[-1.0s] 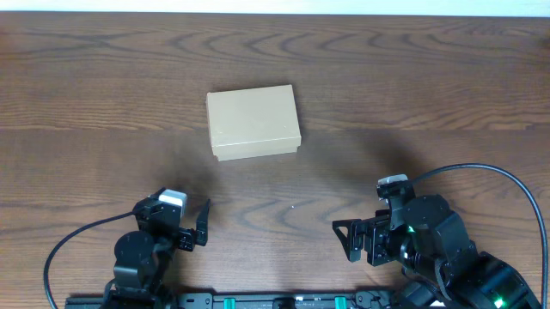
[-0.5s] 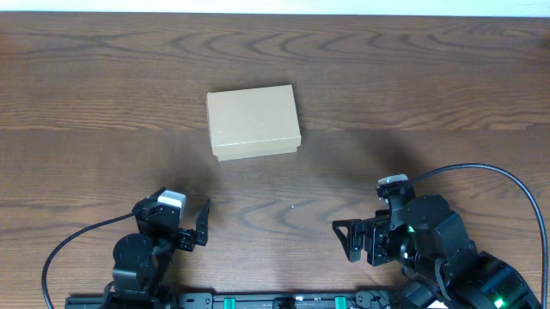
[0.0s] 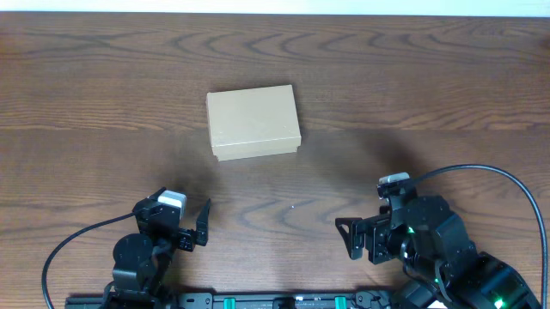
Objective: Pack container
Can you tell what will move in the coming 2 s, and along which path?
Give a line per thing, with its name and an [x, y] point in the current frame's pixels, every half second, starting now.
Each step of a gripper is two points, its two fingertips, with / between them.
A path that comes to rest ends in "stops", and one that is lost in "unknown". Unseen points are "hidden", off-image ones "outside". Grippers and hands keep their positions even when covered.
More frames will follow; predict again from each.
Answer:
robot's right gripper: [337, 221]/[378, 210] [338, 217]/[377, 196] [333, 221]/[370, 202] stops

